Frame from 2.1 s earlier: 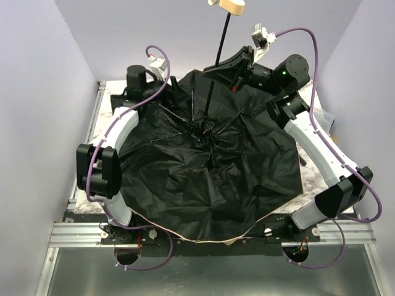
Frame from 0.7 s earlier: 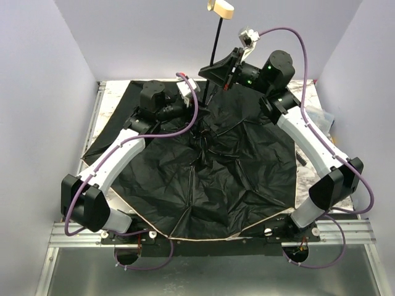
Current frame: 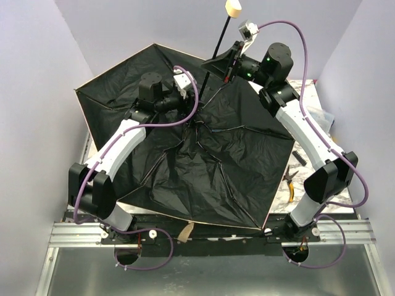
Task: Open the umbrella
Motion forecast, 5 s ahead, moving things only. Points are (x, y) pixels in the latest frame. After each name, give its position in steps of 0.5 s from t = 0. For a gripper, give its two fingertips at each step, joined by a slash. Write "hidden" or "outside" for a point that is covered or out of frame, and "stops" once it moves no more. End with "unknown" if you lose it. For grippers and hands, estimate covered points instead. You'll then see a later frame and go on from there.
beige umbrella with black lining: (184, 137) (175, 128) (154, 101) (135, 79) (122, 63) (135, 68) (135, 67) (135, 66) (141, 63) (146, 65) (146, 65)
robot's left gripper: (198, 98)/(202, 104) (197, 99)/(198, 100) (182, 52)/(183, 54) (171, 63)/(171, 65) (171, 76)/(171, 78) (173, 80)/(172, 81) (169, 73)/(169, 75) (165, 76)/(164, 77) (164, 69)/(163, 71) (156, 58)/(155, 61) (152, 54)/(151, 56)
robot's right gripper: (202, 63)/(202, 62) (204, 66)/(205, 65) (217, 112)/(226, 93) (231, 94)/(245, 86) (227, 98)/(234, 86) (216, 139)/(219, 126) (219, 153)/(220, 152) (220, 157)/(221, 156) (219, 153)/(219, 152) (217, 145)/(217, 145) (215, 138)/(215, 137)

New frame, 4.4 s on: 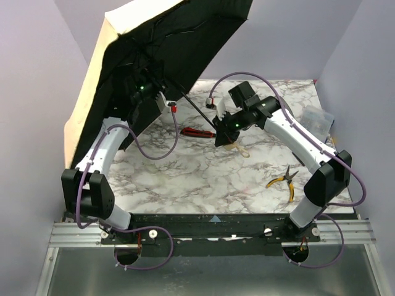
beige umbrella with black lining: (146, 65) (146, 65) (147, 65) (149, 65) (162, 56) (202, 45) (258, 42) (265, 60) (268, 75) (259, 103) (259, 104)
robot's left gripper: (158, 60)/(157, 62) (152, 55)/(151, 58) (153, 51)/(152, 53) (158, 53)/(155, 59) (174, 63)/(169, 72) (166, 86)/(168, 104) (155, 110)/(168, 130) (146, 131)/(164, 145) (137, 142)/(156, 148) (128, 139)/(147, 140) (122, 130)/(143, 130)
robot's right gripper: (217, 146)/(217, 146) (215, 139)/(216, 138) (215, 136)/(215, 135) (213, 142)/(213, 142) (208, 147)/(209, 146) (213, 130)/(213, 130) (237, 129)/(238, 129) (247, 142)/(248, 141) (243, 150)/(246, 149) (239, 154)/(253, 149) (240, 158)/(259, 145)

